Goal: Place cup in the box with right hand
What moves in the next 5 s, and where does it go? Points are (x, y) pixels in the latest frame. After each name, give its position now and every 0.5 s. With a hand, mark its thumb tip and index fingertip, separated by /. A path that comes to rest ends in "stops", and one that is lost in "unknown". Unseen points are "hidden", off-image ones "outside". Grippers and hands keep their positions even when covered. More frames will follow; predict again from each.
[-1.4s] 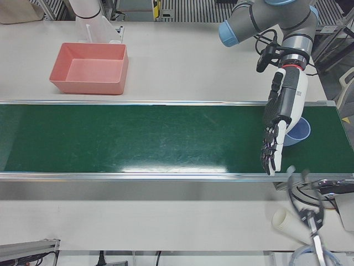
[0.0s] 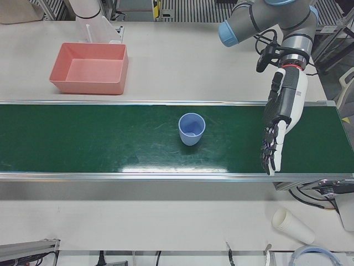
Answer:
blue plastic cup: (191, 129) (153, 129) (114, 129) (76, 128) (49, 128) hidden hidden hidden hidden hidden hidden

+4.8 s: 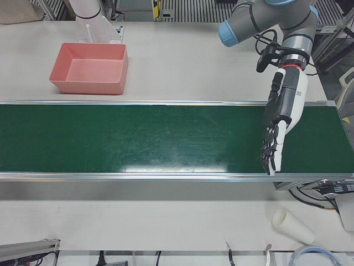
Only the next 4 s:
blue plastic cup: hidden hidden (32, 46) (40, 44) (57, 45) (78, 63) (76, 63) (74, 63) (73, 63)
left robot hand: outside outside (37, 33)/(41, 52) (46, 29)/(50, 50) (59, 21)/(62, 48) (54, 10)/(56, 49) outside outside outside

